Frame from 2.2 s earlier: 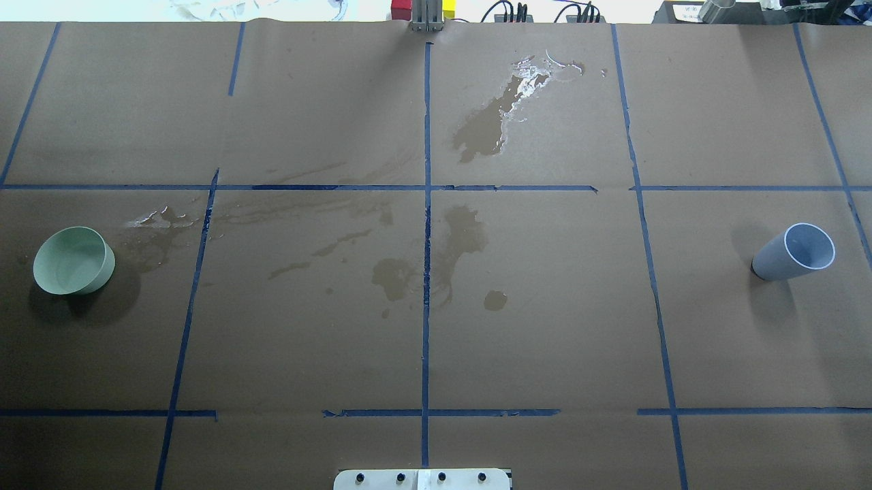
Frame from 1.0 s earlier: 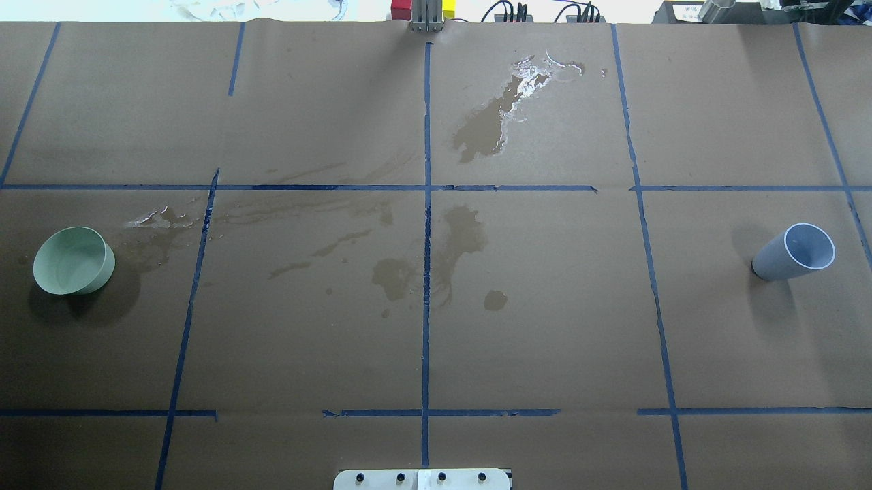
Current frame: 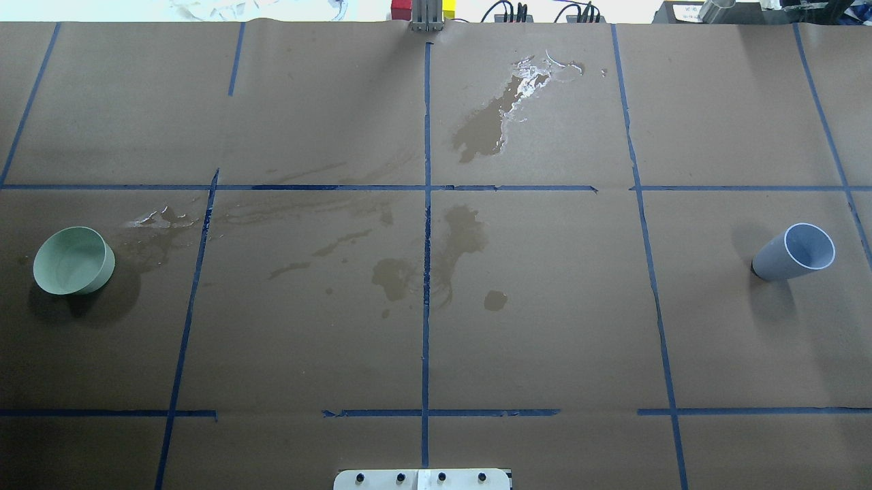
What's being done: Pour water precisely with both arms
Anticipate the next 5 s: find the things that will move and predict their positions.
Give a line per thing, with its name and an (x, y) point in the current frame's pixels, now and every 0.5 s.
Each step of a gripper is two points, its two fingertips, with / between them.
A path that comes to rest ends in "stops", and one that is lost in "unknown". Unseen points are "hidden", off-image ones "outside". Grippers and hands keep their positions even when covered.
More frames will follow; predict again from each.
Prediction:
pale green bowl: (74, 261) (74, 261) (74, 261) (72, 261) (73, 257) (107, 243) (203, 235) (326, 258) (405, 278) (415, 276) (425, 274)
robot's left gripper: outside outside outside/(37, 251) (5, 264)/(54, 263) (32, 267)/(49, 267) (76, 246)/(77, 246) (180, 241)/(181, 240) (305, 270)/(306, 269) (384, 284)/(386, 284) (399, 278)/(402, 277) (371, 259)/(408, 257)

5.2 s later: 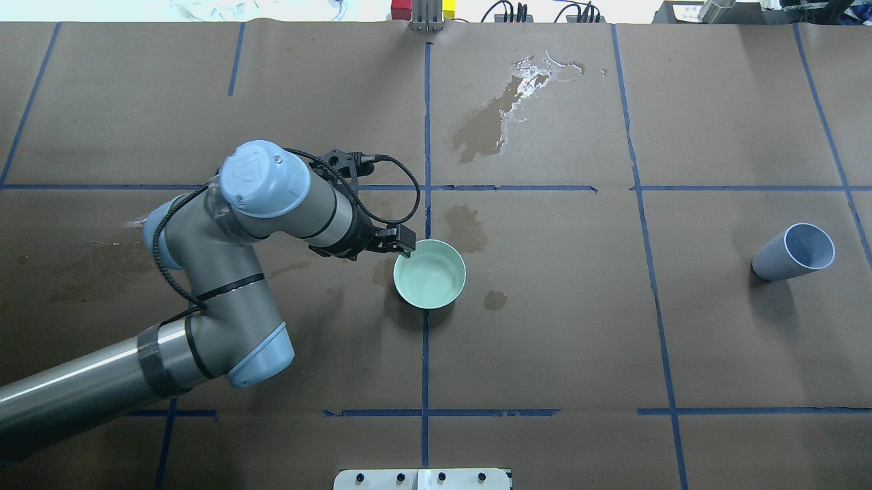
robot's left gripper: (359, 256)/(406, 253) (343, 256)/(392, 253) (338, 256)/(387, 253) (335, 258)/(383, 252) (333, 256)/(382, 250) (333, 253)/(381, 245) (332, 249)/(381, 240) (327, 244)/(376, 235) (325, 242)/(374, 232) stops
robot's right gripper: outside (840, 253)/outside (824, 282)/outside (813, 287)/(864, 283) (792, 282)/(843, 282) (795, 279)/(846, 279) (787, 274)/(841, 273) (783, 274)/(837, 273) (784, 269)/(837, 268) (786, 267)/(840, 267) (776, 264)/(827, 264)

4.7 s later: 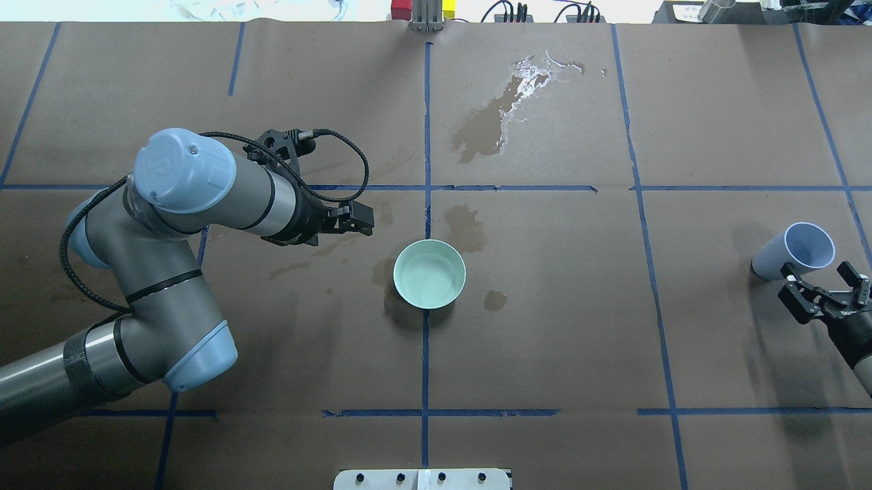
tall blue cup: (793, 252) (793, 252) (793, 252) (793, 250) (793, 250) (793, 250) (796, 250) (798, 248) (797, 244) (786, 233) (745, 213)
robot's right gripper: (785, 266)/(838, 266) (772, 263)/(823, 263) (771, 265)/(823, 263) (762, 266)/(814, 263) (765, 264)/(817, 262) (764, 259)/(815, 257) (765, 256)/(817, 253) (757, 249)/(809, 246) (757, 244)/(808, 242) (762, 231)/(806, 227) (727, 213)/(772, 206)

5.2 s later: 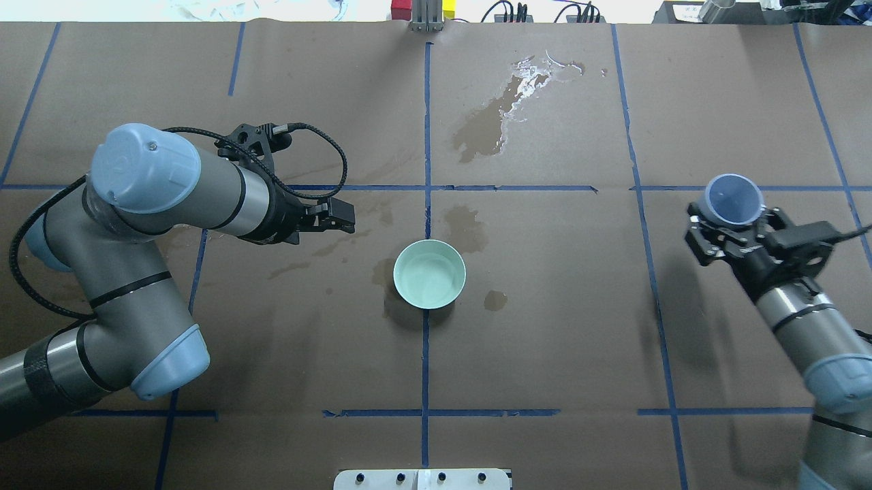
tall blue cup: (729, 206) (605, 196) (536, 199) (517, 213) (499, 227) (490, 231) (481, 235) (487, 235) (493, 235) stops
robot's right gripper: (690, 205)/(735, 197) (574, 197)/(618, 185) (512, 199)/(558, 184) (493, 218)/(537, 200) (481, 227)/(523, 206) (470, 233)/(509, 211) (465, 237)/(501, 213) (479, 237)/(506, 210) stops

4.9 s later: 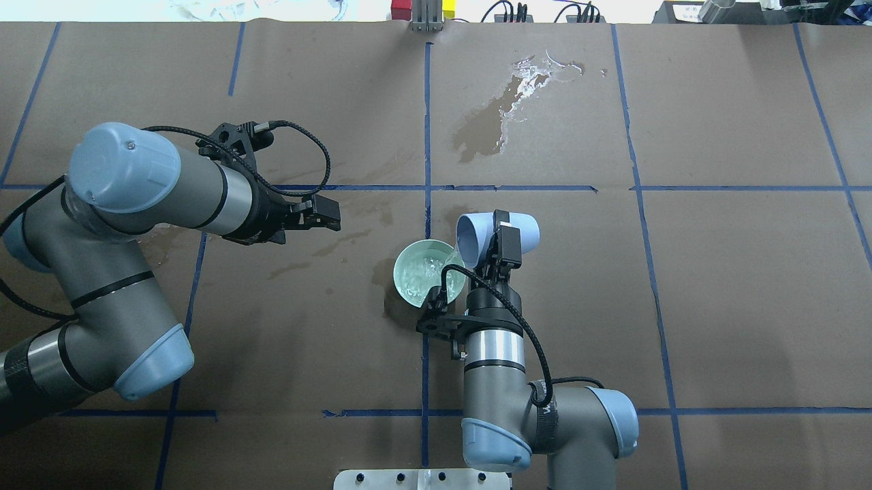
tall blue cup: (497, 237) (496, 238) (486, 237) (496, 236) (573, 234) (697, 232) (782, 230) (799, 238) (802, 244) (796, 250) (798, 252)
robot's right gripper: (483, 238)/(500, 210) (482, 238)/(499, 210) (471, 238)/(499, 212) (469, 236)/(511, 215) (540, 230)/(590, 218) (672, 227)/(721, 221) (748, 227)/(794, 225) (764, 234)/(809, 233) (767, 240)/(811, 239) (761, 246)/(805, 245) (764, 248)/(808, 248)

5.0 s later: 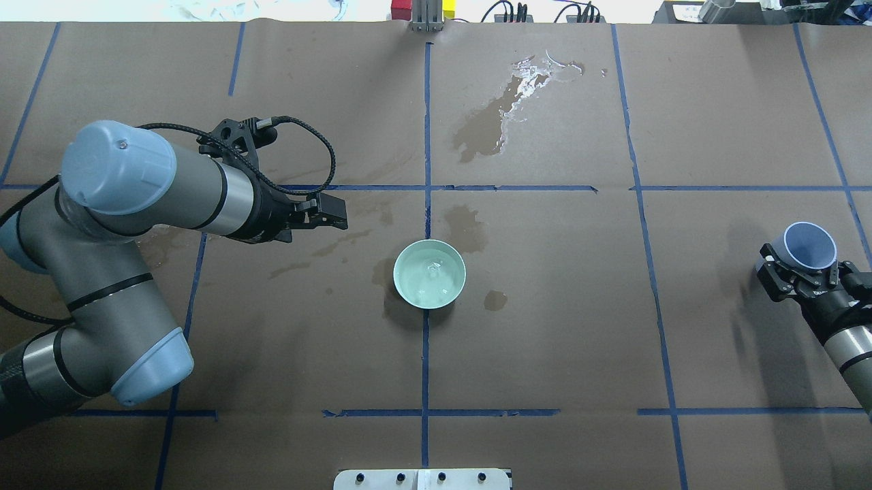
pale green bowl: (429, 274) (429, 274) (429, 274) (429, 274) (429, 274) (429, 274) (429, 274) (429, 274) (430, 275) (427, 271) (417, 256)
robot's left gripper: (294, 235)/(344, 223) (292, 235)/(343, 222) (291, 235)/(342, 223) (291, 237)/(342, 224) (299, 245)/(350, 231) (336, 258)/(389, 244) (357, 275)/(407, 263) (370, 287)/(417, 277) (390, 289)/(405, 285) (398, 284)/(399, 284) (369, 260)/(370, 260)
robot's right gripper: (765, 248)/(808, 248) (770, 252)/(820, 252) (778, 249)/(827, 247) (786, 243)/(836, 239) (785, 239)/(837, 232) (793, 221)/(844, 212) (817, 194)/(866, 184) outside outside outside outside

